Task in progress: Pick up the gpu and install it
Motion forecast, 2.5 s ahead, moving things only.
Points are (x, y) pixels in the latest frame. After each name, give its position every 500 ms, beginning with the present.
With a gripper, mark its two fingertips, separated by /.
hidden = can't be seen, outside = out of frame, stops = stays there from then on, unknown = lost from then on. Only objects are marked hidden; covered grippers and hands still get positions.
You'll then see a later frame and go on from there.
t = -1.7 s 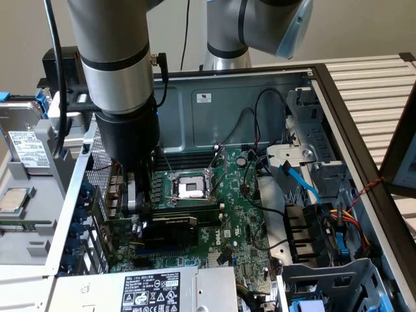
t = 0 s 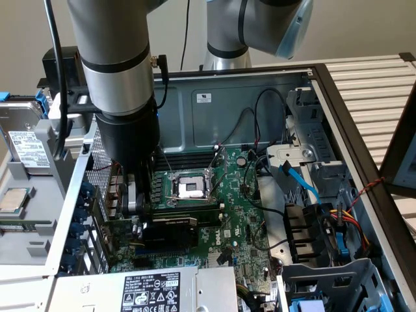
black robot gripper: (144, 224)/(145, 220) (144, 224)/(145, 217) (143, 224)/(145, 214) (144, 221)/(146, 208) (147, 213)/(149, 200) (150, 204)/(152, 191)

